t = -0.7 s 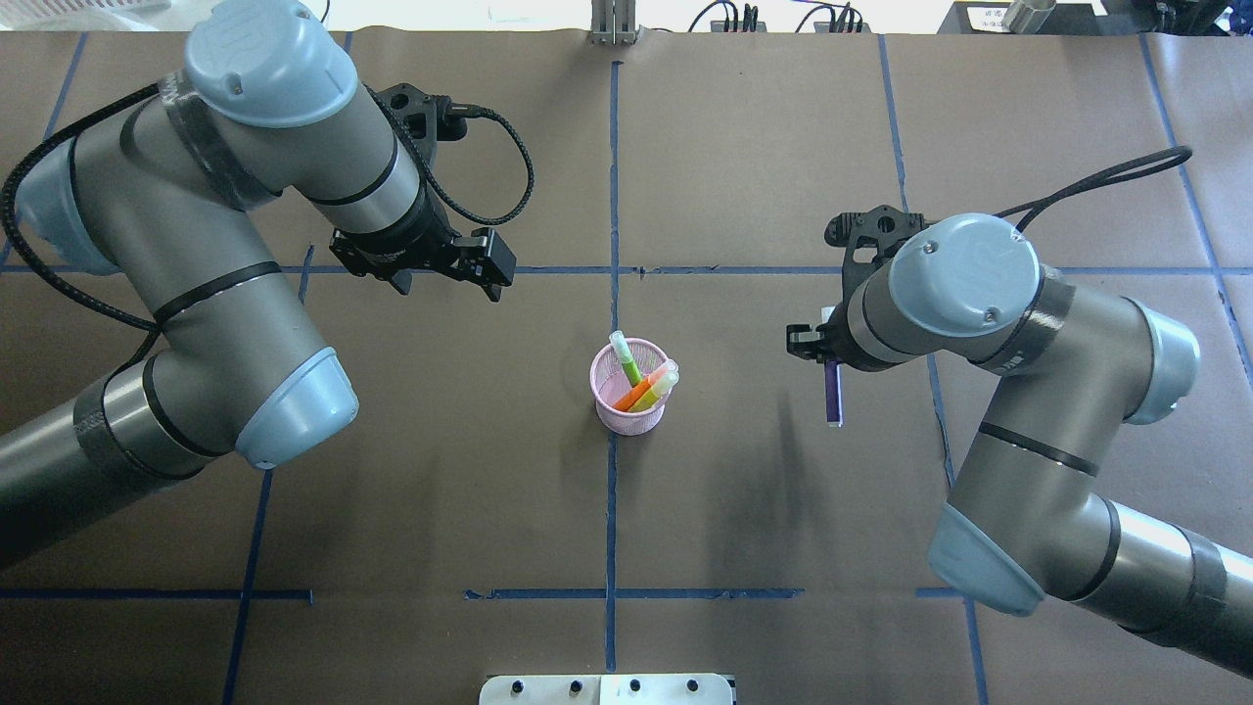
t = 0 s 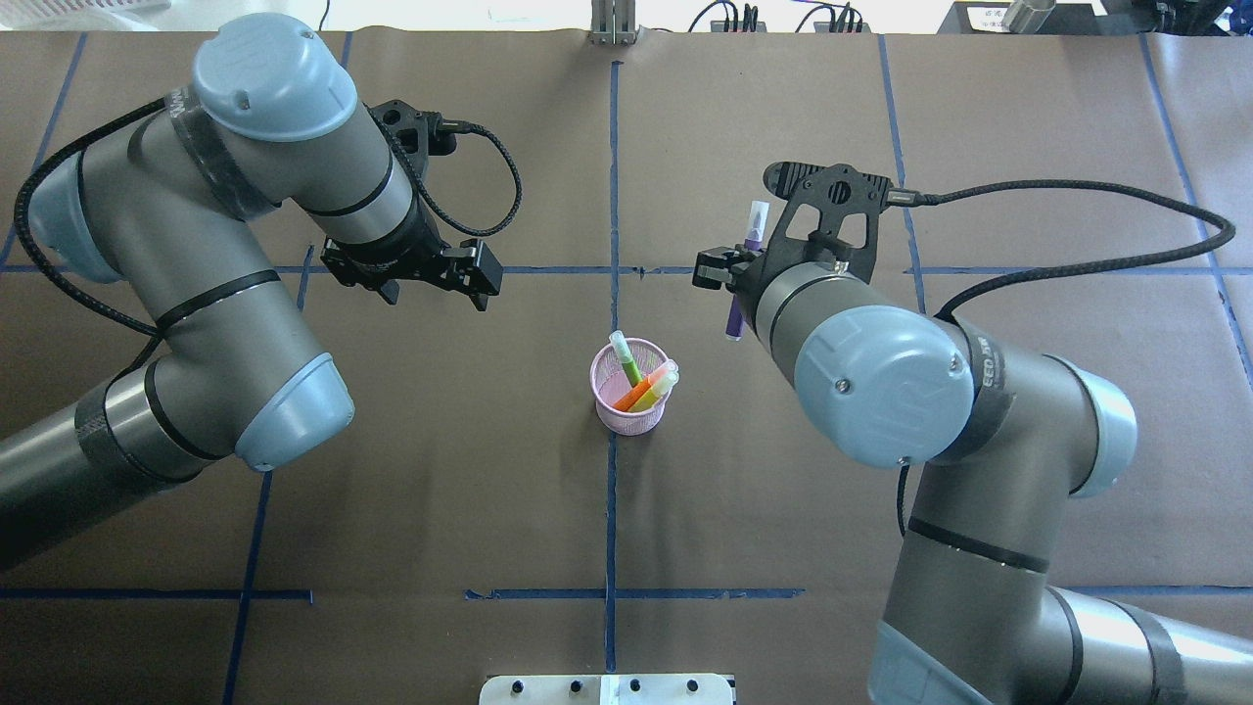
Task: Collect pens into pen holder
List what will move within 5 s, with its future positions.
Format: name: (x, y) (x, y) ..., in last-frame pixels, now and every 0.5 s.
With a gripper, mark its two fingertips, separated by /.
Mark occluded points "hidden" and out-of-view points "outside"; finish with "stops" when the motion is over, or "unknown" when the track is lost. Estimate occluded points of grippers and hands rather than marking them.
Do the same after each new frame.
purple highlighter pen: (746, 270) (683, 290) (651, 325) (641, 352) hidden (632, 382) stops
robot's left gripper: (397, 298)/(479, 304) (383, 306)/(464, 312) (382, 306)/(462, 312) (383, 307)/(463, 313) (384, 306)/(465, 312) (385, 306)/(465, 312) (376, 296)/(457, 300) (277, 247)/(359, 258) (67, 189)/(145, 213) outside outside
robot's right gripper: (735, 254)/(752, 256) (666, 260)/(682, 265) (649, 309)/(664, 313) (647, 328)/(663, 332) (617, 326)/(675, 342) (609, 321)/(690, 344) (689, 301)/(775, 315) (837, 260)/(923, 253) (1097, 242)/(1176, 216) outside outside

